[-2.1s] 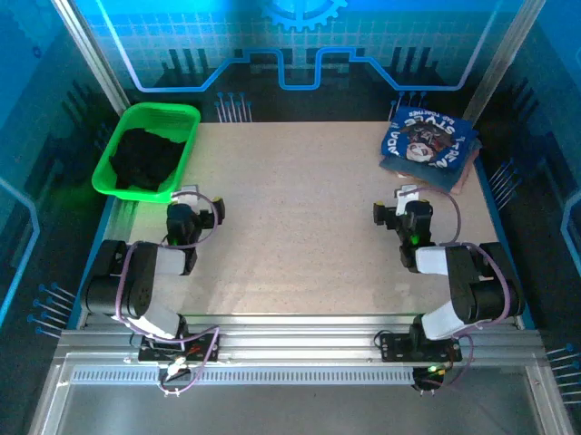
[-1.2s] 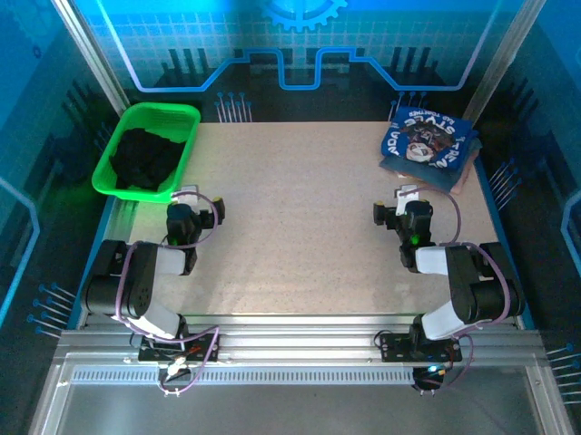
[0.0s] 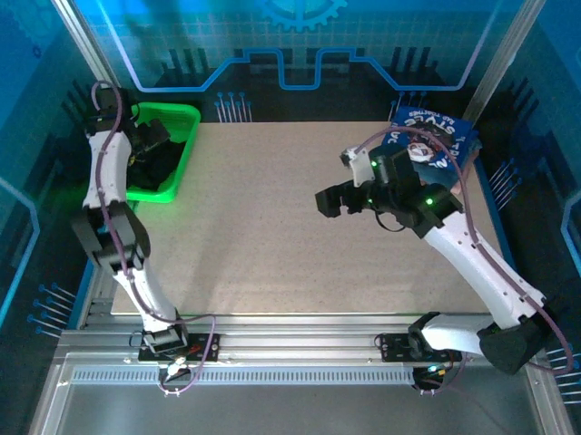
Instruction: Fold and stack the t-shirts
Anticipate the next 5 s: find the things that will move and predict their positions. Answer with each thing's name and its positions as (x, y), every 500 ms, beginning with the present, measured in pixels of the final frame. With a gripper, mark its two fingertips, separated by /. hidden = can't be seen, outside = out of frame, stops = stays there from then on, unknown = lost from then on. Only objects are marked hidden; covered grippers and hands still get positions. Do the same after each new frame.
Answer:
black t-shirt: (146, 160) (147, 158) (148, 157) (153, 137) (207, 93) (276, 113) (313, 164) (310, 209) stops
robot's left gripper: (134, 156)/(161, 138) (138, 184)/(162, 166) (149, 175)/(150, 175) (138, 116)/(139, 116) (195, 47)/(196, 46) (259, 55)/(260, 55) (286, 148)/(300, 141) (247, 207)/(269, 191) (259, 256)/(279, 239) (262, 243)/(282, 227) (255, 247)/(276, 231)
robot's right gripper: (320, 197)/(349, 185) (304, 220)/(331, 208) (320, 221)/(349, 209) (319, 210)/(349, 204) (319, 196)/(348, 193) (335, 189)/(363, 190) (348, 195)/(376, 195) (341, 215)/(367, 216) (316, 266)/(338, 260) (323, 261)/(338, 257) (319, 221)/(319, 221)

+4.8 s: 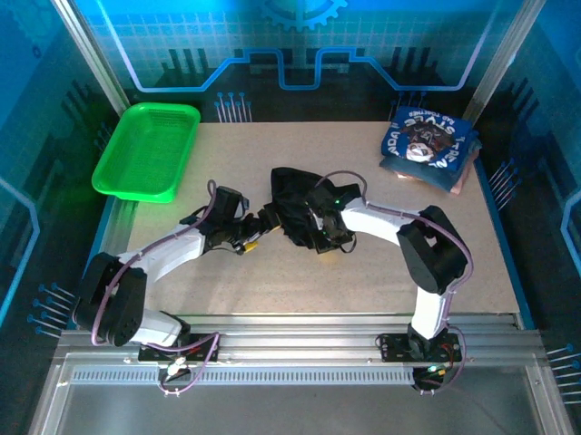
black t-shirt: (310, 208) (316, 201) (324, 193) (334, 186) (289, 176) (292, 159) (304, 192) (315, 225) (321, 240) (316, 229) (312, 218)
robot's left gripper: (258, 242)/(278, 226) (259, 246)/(280, 231) (280, 239)/(298, 228) (308, 223)/(308, 223) (259, 157)/(259, 157) (217, 154)/(217, 154) (212, 191)/(233, 182) (238, 251)/(262, 243) (241, 247)/(261, 236) (261, 239)/(270, 234) (264, 214)/(264, 214)
robot's right gripper: (325, 247)/(326, 247) (346, 158)/(346, 158) (359, 136)/(359, 136) (376, 143)/(376, 143) (409, 129)/(409, 129) (444, 119)/(444, 119) (430, 153)/(430, 153) (418, 173)/(418, 173) (410, 187)/(410, 187) (409, 190)/(409, 190) (407, 183)/(407, 183)

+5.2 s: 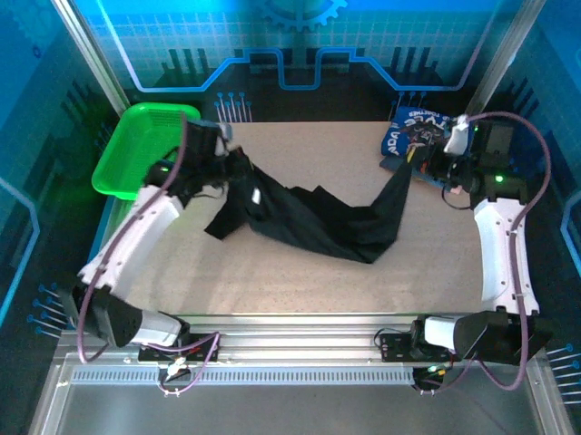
black t-shirt: (310, 213) (300, 134) (313, 177) (309, 152) (308, 167) (307, 183) (305, 193) (302, 188) stops
robot's left gripper: (248, 166)/(249, 166) (176, 82)/(176, 82) (198, 132)/(199, 132) (210, 85)/(210, 85) (191, 82)/(191, 82) (189, 86)/(189, 86) (224, 125)/(246, 115) (265, 200)/(288, 189) (279, 234)/(305, 220) (291, 241)/(317, 230) (302, 245)/(322, 241)
robot's right gripper: (410, 156)/(410, 156) (471, 63)/(471, 63) (473, 85)/(473, 85) (463, 70)/(463, 70) (458, 88)/(458, 88) (451, 99)/(451, 99) (403, 123)/(403, 123) (382, 160)/(382, 160) (380, 169)/(380, 169) (380, 171)/(380, 172) (379, 175)/(379, 175)

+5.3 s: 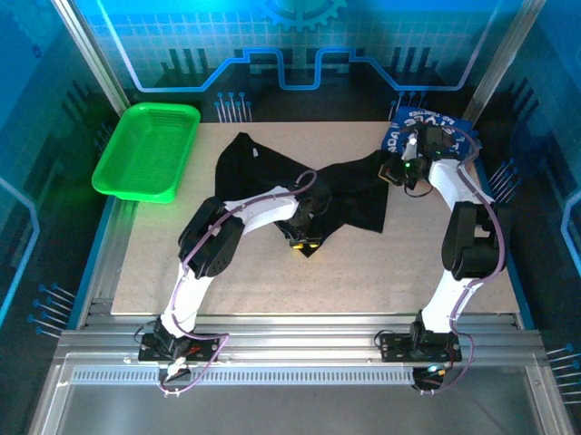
black t-shirt: (302, 189) (301, 188) (306, 179) (301, 155) (287, 153) (283, 165) (317, 175) (326, 206) (327, 214) (327, 214) (314, 203)
robot's left gripper: (301, 247)/(311, 247) (287, 238)/(287, 238) (239, 139)/(239, 139) (167, 72)/(167, 72) (147, 47)/(147, 47) (125, 15)/(125, 15) (216, 35)/(216, 35) (211, 94)/(239, 81) (235, 221)/(264, 210) (245, 252)/(265, 240) (226, 223)/(241, 211)
robot's right gripper: (381, 175)/(381, 175) (388, 169)/(388, 169) (411, 124)/(411, 124) (459, 77)/(459, 77) (478, 77)/(478, 77) (481, 72)/(481, 72) (439, 62)/(439, 62) (381, 107)/(401, 125) (379, 178)/(409, 187) (382, 241)/(401, 250) (365, 234)/(374, 238)

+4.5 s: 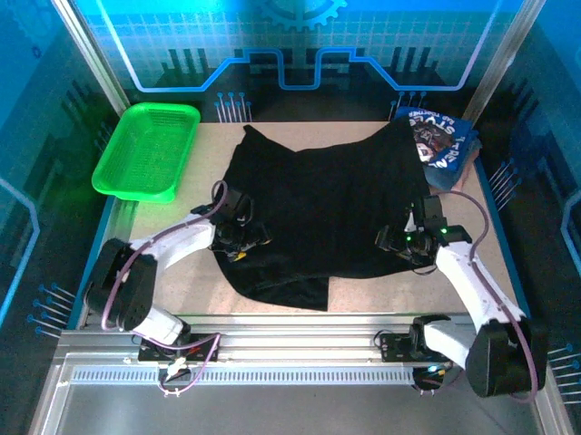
black t-shirt: (327, 214) (314, 203) (306, 194) stops
robot's left gripper: (245, 252)/(265, 241) (226, 222)/(241, 210) (213, 190)/(235, 175) (236, 252)/(261, 238) (255, 274)/(273, 265) (261, 278)/(267, 276) (267, 262)/(267, 262) (241, 239)/(241, 239) (216, 248)/(216, 248) (216, 251)/(216, 251) (211, 254)/(211, 254)
robot's right gripper: (382, 241)/(400, 250) (364, 234)/(374, 237) (346, 200)/(359, 205) (378, 198)/(406, 212) (396, 231)/(420, 250) (400, 240)/(422, 260) (402, 247)/(418, 263) (410, 246)/(412, 248) (414, 238)/(418, 242) (411, 238)/(424, 251) (410, 257)/(418, 265)

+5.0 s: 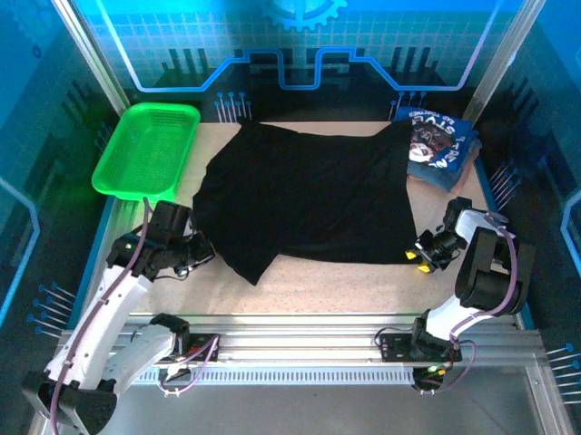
black t-shirt: (306, 197) (303, 196) (297, 209) (295, 213) (296, 202) (296, 198) stops
robot's left gripper: (211, 254)/(211, 254) (194, 264)/(195, 264) (181, 276)/(182, 276) (179, 268)/(179, 268) (185, 226)/(186, 226) (190, 201)/(190, 201) (190, 189)/(190, 189) (195, 189)/(196, 189) (184, 190)/(211, 182) (184, 234)/(211, 215) (187, 257)/(205, 243)
robot's right gripper: (410, 257)/(418, 265) (420, 252)/(420, 253) (419, 263)/(420, 263) (419, 270)/(419, 270) (420, 235)/(420, 235) (416, 222)/(416, 222) (411, 217)/(411, 217) (410, 214)/(410, 214) (395, 194)/(412, 206) (386, 210)/(410, 224) (387, 236)/(406, 247)

